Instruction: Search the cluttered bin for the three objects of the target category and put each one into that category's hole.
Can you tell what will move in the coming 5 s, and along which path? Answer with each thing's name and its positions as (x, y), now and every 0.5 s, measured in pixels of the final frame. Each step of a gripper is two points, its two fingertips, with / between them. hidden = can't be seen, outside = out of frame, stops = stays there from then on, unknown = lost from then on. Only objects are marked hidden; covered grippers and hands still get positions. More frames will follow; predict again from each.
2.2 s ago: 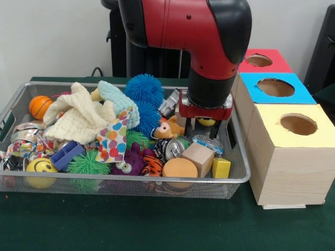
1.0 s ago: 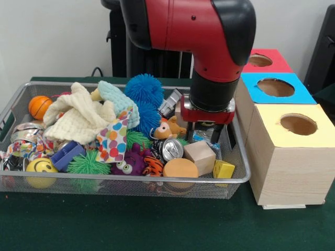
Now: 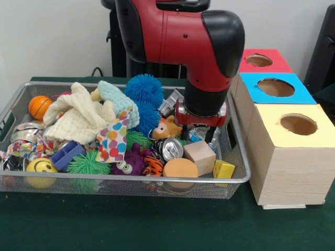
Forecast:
small orange plush toy: (166, 129) (163, 128) (167, 125) (168, 126) (170, 126) (174, 128) (175, 129) (175, 128) (177, 126) (178, 127) (179, 129)
gripper: (202, 141)/(185, 141) (197, 136)/(179, 135) (197, 130)/(180, 129) (199, 136)/(182, 135) (198, 138)/(182, 137) (192, 143)/(191, 143) (192, 144)/(192, 144) (192, 140)/(192, 140) (196, 126)/(191, 126) (202, 126)/(185, 125) (201, 129)/(185, 128)

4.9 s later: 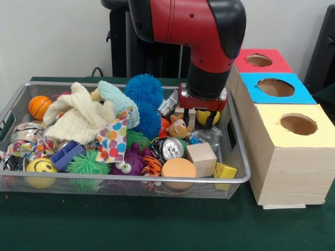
gripper: (202, 128)/(185, 127) (201, 132)/(184, 131) (204, 134)/(187, 134) (203, 133)/(186, 133) (204, 135)/(187, 135) (211, 132)/(194, 133) (214, 136)/(195, 136) (202, 138)/(182, 138) (179, 140)/(160, 139) (186, 142)/(167, 142) (201, 137)/(183, 137)

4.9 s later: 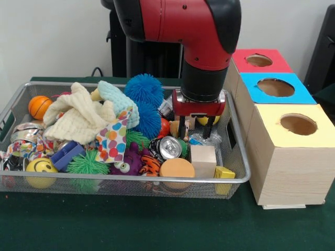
small orange plush toy: (179, 129) (182, 127) (181, 128) (181, 128) (181, 129) (182, 130) (182, 130) (183, 130) (185, 130) stops
gripper: (198, 139)/(180, 139) (204, 133)/(186, 134) (204, 139)/(187, 140) (201, 145)/(184, 146) (200, 147)/(183, 148) (195, 149)/(188, 149) (195, 149)/(188, 149) (192, 149)/(192, 149) (191, 145)/(191, 145) (188, 139)/(188, 139) (188, 137)/(187, 137)

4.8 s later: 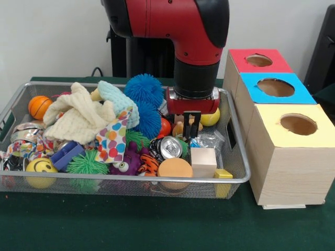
small orange plush toy: (186, 129) (187, 129) (187, 129) (196, 129) (203, 128) (203, 129) (202, 129) (200, 129) (170, 110) (124, 89) (92, 88)
light blue knitted cloth: (118, 104) (118, 104) (118, 104) (118, 104) (118, 104) (118, 104) (118, 104) (118, 104) (117, 103) (113, 103) (106, 104)
gripper: (187, 137)/(187, 137) (196, 137)/(179, 137) (197, 133)/(179, 133) (206, 121)/(189, 122) (215, 122)/(199, 123) (214, 122)/(198, 123) (199, 126)/(196, 126) (196, 126)/(196, 126) (171, 109)/(170, 109) (124, 77)/(124, 77) (86, 81)/(86, 81)

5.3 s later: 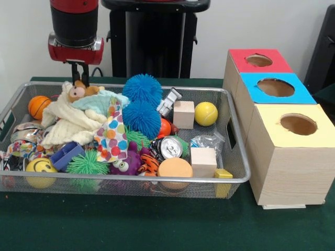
small orange plush toy: (83, 92) (84, 96) (83, 95) (84, 93) (88, 87) (82, 85) stops
light blue knitted cloth: (102, 104) (103, 106) (105, 106) (106, 105) (108, 105) stops
gripper: (78, 86)/(78, 86) (84, 92)/(82, 92) (91, 95)/(72, 95) (91, 96)/(71, 96) (89, 87)/(69, 87) (86, 49)/(65, 47) (96, 40)/(74, 38) (146, 75)/(126, 77) (189, 102)/(172, 107) (178, 103)/(162, 107) (166, 105)/(150, 108)

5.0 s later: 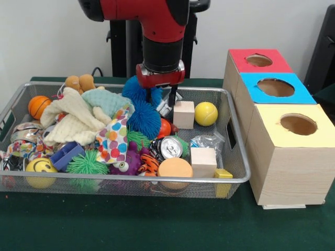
yellow tennis ball: (206, 114) (208, 114) (208, 114) (208, 115) (208, 118) (209, 119) stops
gripper: (168, 106)/(152, 109) (184, 106)/(169, 109) (195, 107)/(180, 110) (198, 113)/(182, 115) (199, 121)/(183, 123) (201, 123)/(185, 125) (206, 130)/(190, 131) (212, 138)/(196, 139) (211, 141)/(194, 141) (210, 141)/(194, 141) (203, 142)/(203, 142)

